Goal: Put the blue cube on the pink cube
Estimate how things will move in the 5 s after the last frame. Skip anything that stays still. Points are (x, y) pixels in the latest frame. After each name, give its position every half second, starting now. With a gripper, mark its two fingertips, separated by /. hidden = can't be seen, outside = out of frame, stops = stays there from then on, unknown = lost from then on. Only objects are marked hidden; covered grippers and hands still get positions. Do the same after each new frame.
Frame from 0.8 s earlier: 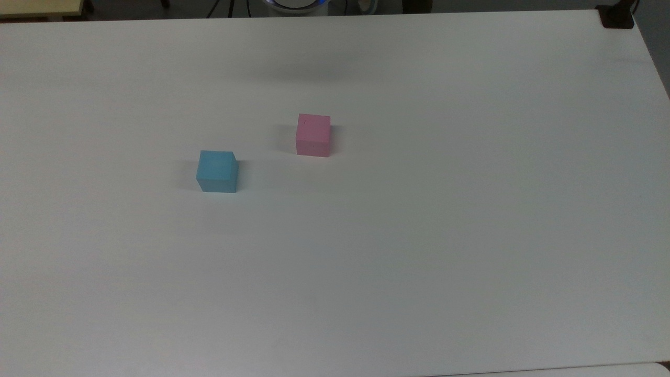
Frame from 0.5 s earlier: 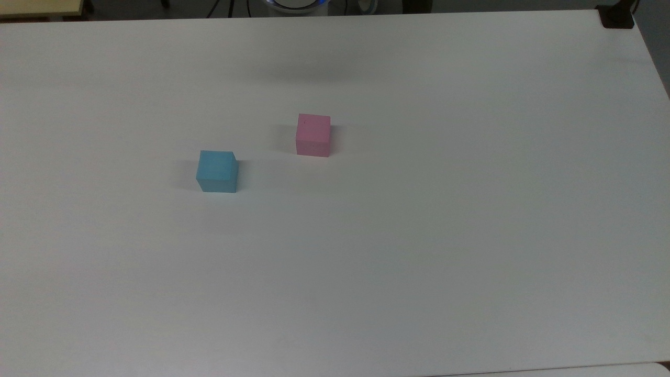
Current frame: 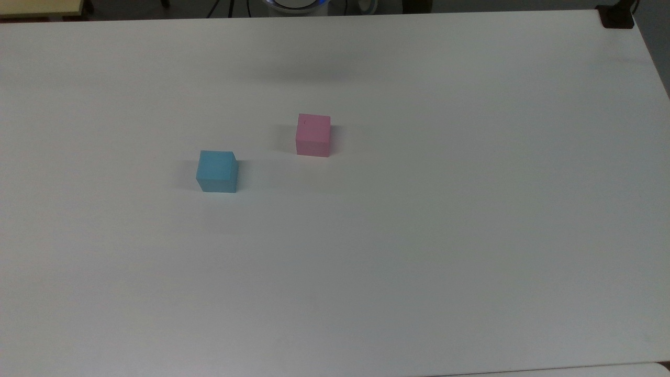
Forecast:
blue cube: (218, 172) (218, 172) (218, 172) (218, 172) (218, 172) (218, 172) (218, 172) (218, 172) (218, 172) (221, 172) (246, 145)
gripper: outside outside outside outside outside outside (162, 99)/(213, 98) (192, 151)/(240, 153) (199, 162)/(245, 164) (204, 165)/(241, 166) (222, 148)/(250, 148)

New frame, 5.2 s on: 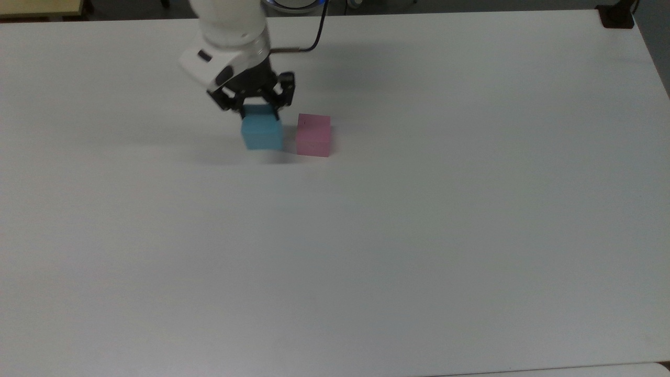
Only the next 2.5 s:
blue cube: (262, 127) (294, 117) (306, 114) stops
gripper: (245, 121)/(274, 119) (288, 103)/(316, 102) (293, 106)/(322, 108) (285, 105)/(331, 108) (247, 20)/(301, 31) outside

